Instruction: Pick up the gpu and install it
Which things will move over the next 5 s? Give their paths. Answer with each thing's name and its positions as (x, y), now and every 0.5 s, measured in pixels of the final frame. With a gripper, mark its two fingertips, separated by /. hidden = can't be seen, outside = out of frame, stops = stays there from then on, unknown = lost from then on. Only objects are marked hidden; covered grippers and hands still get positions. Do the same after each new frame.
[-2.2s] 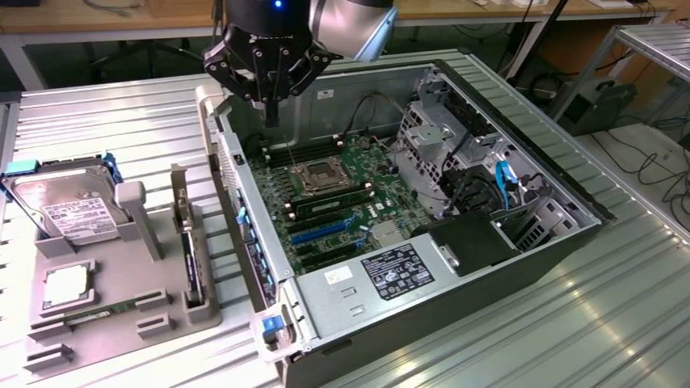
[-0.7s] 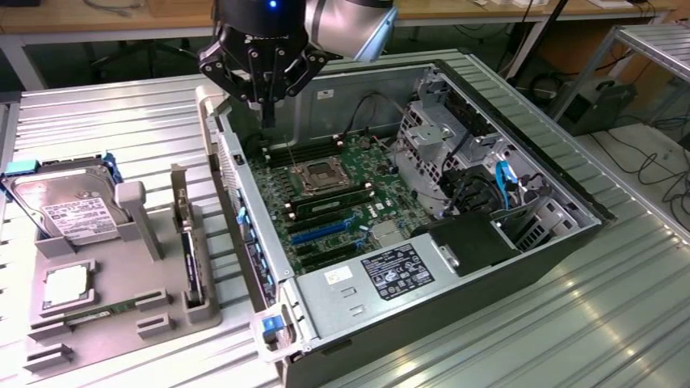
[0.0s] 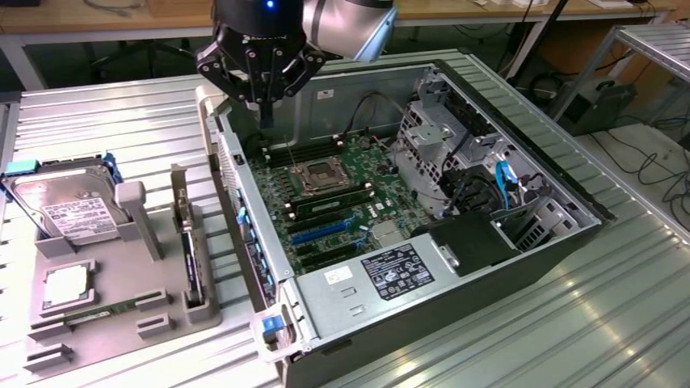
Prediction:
gripper: (266, 123)/(265, 123) (264, 123)/(264, 123) (263, 123)/(262, 123) (261, 123)/(261, 123) (260, 123)/(259, 124) (258, 124)/(258, 124) (257, 124)/(256, 124) stops

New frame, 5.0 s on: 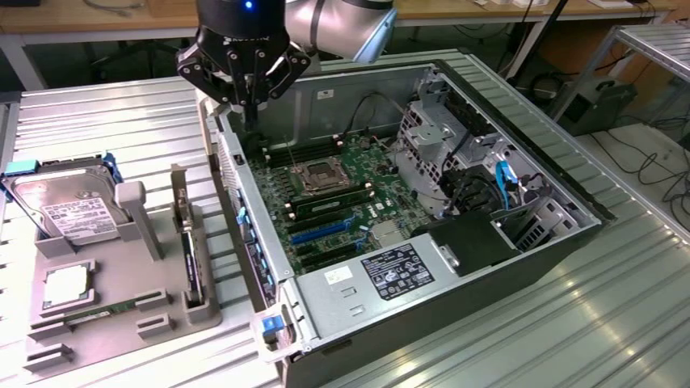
gripper: (252, 125)/(251, 125) (250, 125)/(250, 125) (249, 125)/(248, 125) (247, 126)/(247, 126) (246, 126)/(245, 126) (244, 126)/(243, 126) (239, 127)/(238, 127) (237, 127)/(236, 127) stops

